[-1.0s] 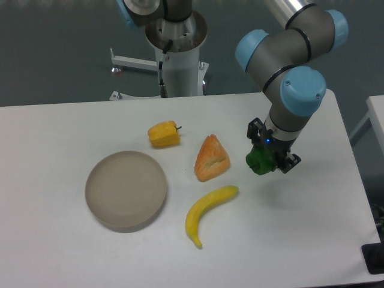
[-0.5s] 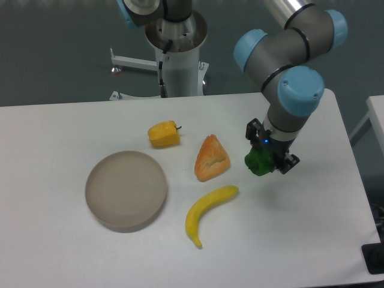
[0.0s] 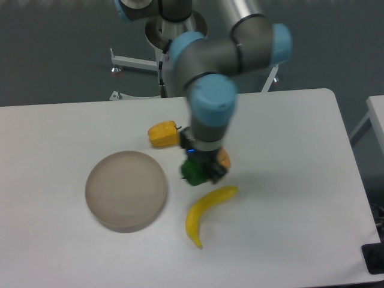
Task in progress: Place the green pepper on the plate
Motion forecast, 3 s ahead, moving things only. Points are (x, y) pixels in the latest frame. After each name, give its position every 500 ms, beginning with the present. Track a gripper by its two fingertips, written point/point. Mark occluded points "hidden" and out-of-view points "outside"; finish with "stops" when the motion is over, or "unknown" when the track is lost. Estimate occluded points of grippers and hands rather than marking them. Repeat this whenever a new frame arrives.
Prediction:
green bell pepper: (196, 171) (134, 183) (127, 189) stops
gripper: (202, 174)/(196, 167) (137, 185)/(131, 177) (134, 202)/(116, 179) (138, 202)/(118, 178) (214, 197)/(188, 174) (252, 186)/(228, 163) (278, 179)/(255, 154)

